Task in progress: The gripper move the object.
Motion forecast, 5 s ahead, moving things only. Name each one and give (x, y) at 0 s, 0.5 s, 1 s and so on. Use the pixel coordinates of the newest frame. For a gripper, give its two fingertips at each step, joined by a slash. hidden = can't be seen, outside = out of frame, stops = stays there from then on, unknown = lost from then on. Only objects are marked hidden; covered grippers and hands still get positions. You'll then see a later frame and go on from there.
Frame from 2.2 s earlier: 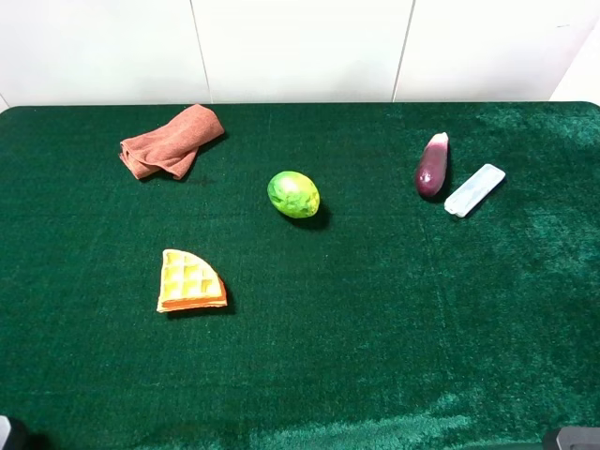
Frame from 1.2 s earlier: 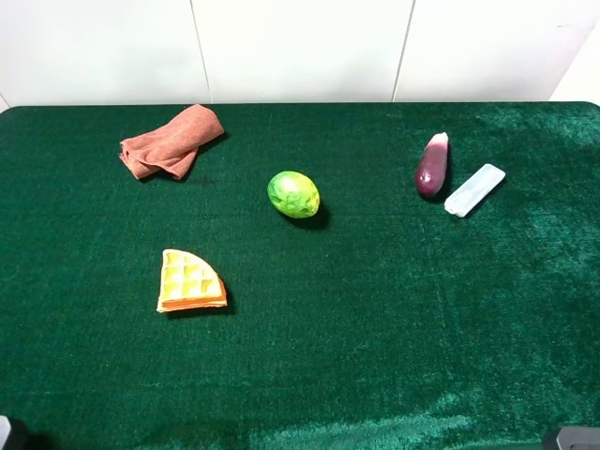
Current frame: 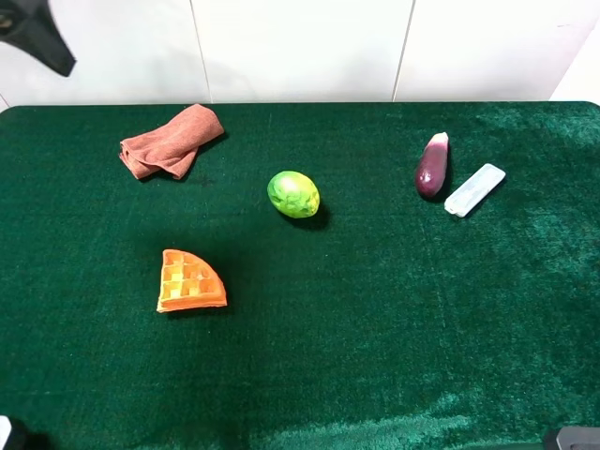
reddish-brown folded towel: (172, 142) (172, 142) (172, 142) (172, 142) (173, 142) (173, 141) (169, 137) (162, 123) (155, 108) (148, 88) (162, 86)
black robot gripper: (67, 76)/(0, 49) (119, 87)/(53, 70) (165, 114)/(110, 97) (179, 136)/(128, 116) (190, 153)/(143, 132) (187, 154)/(152, 137) (175, 146)/(163, 139) (169, 132)/(157, 124) (163, 117)/(151, 109) (158, 97)/(145, 89) (173, 92)/(159, 84)

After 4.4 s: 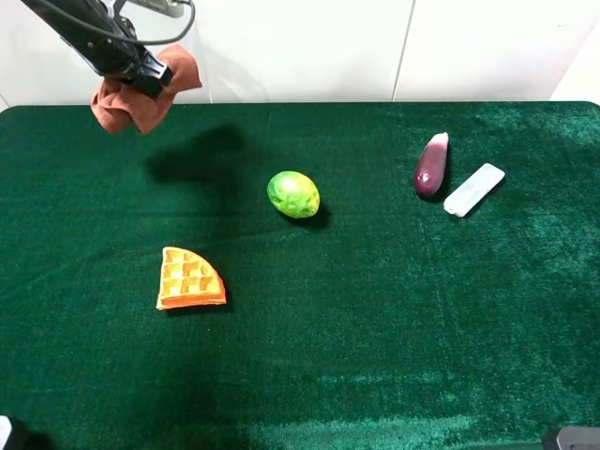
reddish-brown folded towel: (145, 89) (159, 86) (173, 83) (246, 114) (318, 145) (356, 185) (362, 219) (352, 244) (346, 262) stops
black robot gripper: (155, 98)/(142, 90) (170, 93)/(156, 85) (185, 89)/(170, 81) (256, 121)/(241, 112) (328, 153)/(313, 143) (365, 195)/(350, 183) (371, 228)/(357, 216) (360, 253)/(347, 240) (355, 270)/(338, 254) (365, 272)/(330, 243) (373, 275)/(322, 233)

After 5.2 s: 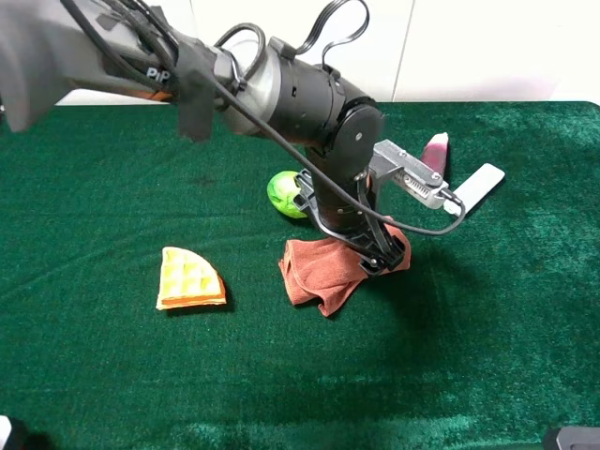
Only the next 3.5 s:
black robot gripper: (373, 275)/(322, 233) (387, 254)/(325, 205) (424, 197)/(353, 142) (381, 113)/(286, 59) (250, 100)/(107, 45) outside outside outside

